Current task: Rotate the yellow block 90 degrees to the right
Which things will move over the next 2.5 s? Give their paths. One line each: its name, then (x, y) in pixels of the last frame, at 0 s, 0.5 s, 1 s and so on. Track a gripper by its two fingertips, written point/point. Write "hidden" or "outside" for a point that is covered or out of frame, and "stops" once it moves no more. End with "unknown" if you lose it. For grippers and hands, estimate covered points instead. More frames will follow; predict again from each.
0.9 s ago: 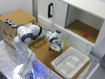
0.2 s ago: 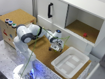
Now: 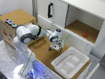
yellow block: (55, 50) (55, 47) (54, 47) (56, 50) (57, 49) (58, 50)
gripper: (57, 48)/(56, 47) (56, 46)/(55, 45) (56, 46)/(55, 45) (57, 49)/(57, 47) (57, 48)/(59, 47) (57, 49)/(59, 47)

